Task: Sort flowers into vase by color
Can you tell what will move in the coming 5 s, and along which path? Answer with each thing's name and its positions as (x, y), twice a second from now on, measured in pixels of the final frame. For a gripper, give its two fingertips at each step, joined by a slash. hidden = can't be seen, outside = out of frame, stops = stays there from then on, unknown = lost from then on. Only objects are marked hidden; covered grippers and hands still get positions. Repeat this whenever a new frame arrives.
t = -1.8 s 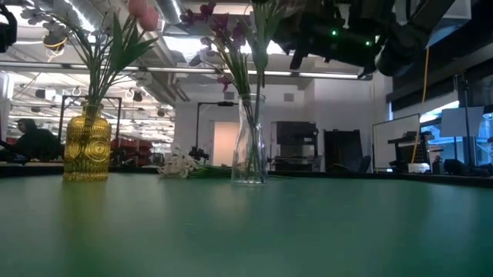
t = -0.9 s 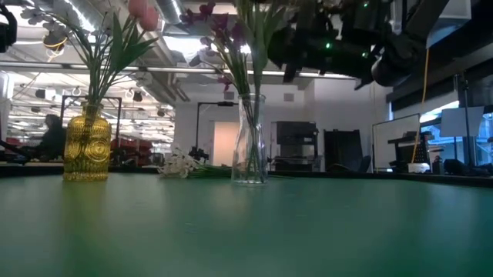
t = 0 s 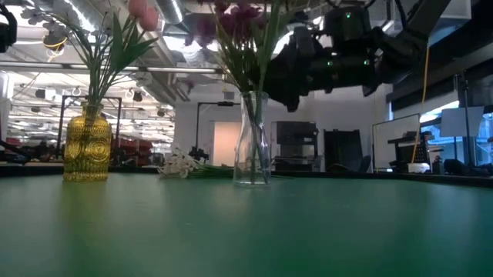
white flower bunch: (203, 167) (203, 167) (203, 167) (203, 167) (204, 167) (209, 167) (214, 167) (217, 167) stops
robot's right gripper: (241, 71)/(242, 83) (270, 73)/(270, 88) (290, 109)/(294, 113) (278, 133)/(282, 134) (256, 151)/(259, 151) (268, 163)/(271, 164) (279, 168)/(280, 168) (279, 160)/(279, 160) (268, 110)/(268, 110) (273, 69)/(273, 69) (258, 129)/(259, 132)

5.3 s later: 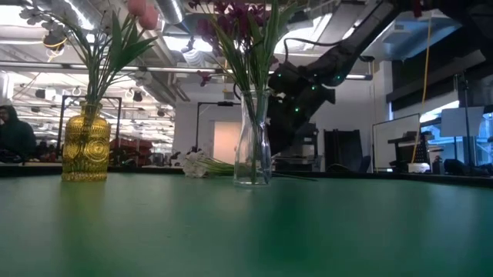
white flower bunch: (220, 167) (220, 167) (220, 167) (229, 127) (241, 68) hidden hidden hidden hidden hidden hidden
robot's right gripper: (248, 144)/(252, 147) (249, 160)/(255, 161) (262, 164)/(263, 164) (263, 150)/(264, 150) (271, 70)/(272, 70) outside outside outside outside outside outside

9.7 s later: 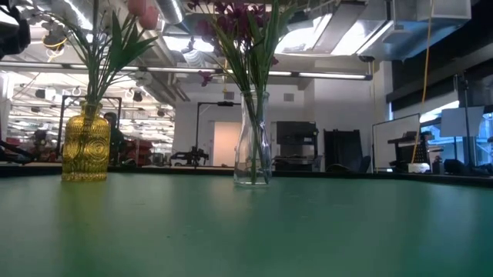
robot's left gripper: outside outside outside outside outside (106, 7)/(106, 7) outside outside outside outside outside

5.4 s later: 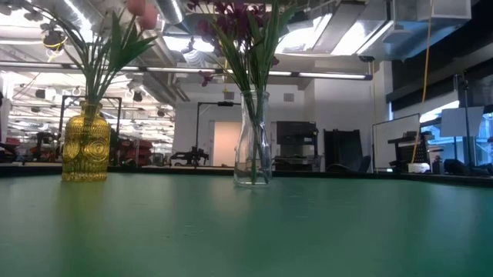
white flower bunch: (100, 22) (100, 22) (100, 22) (100, 22) (100, 22) (100, 22) (100, 22) (100, 22) (99, 28) (99, 35) (101, 39)
robot's left gripper: outside outside outside outside outside outside outside outside outside (102, 11)/(102, 10) (105, 26)/(105, 26)

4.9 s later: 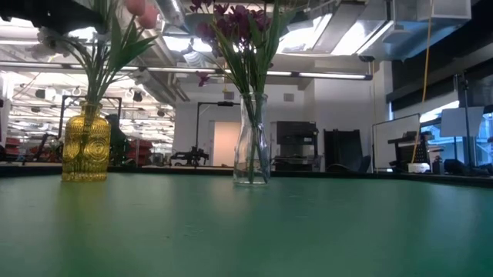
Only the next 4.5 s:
white flower bunch: (101, 38) (102, 41) (102, 45) (104, 48) (104, 48) (96, 50) (88, 52) stops
robot's left gripper: (105, 21)/(105, 21) (104, 36)/(104, 36) (112, 42)/(112, 42) (117, 45)/(117, 43) (115, 42)/(113, 28) (104, 25)/(94, 0) outside (102, 20)/outside outside outside

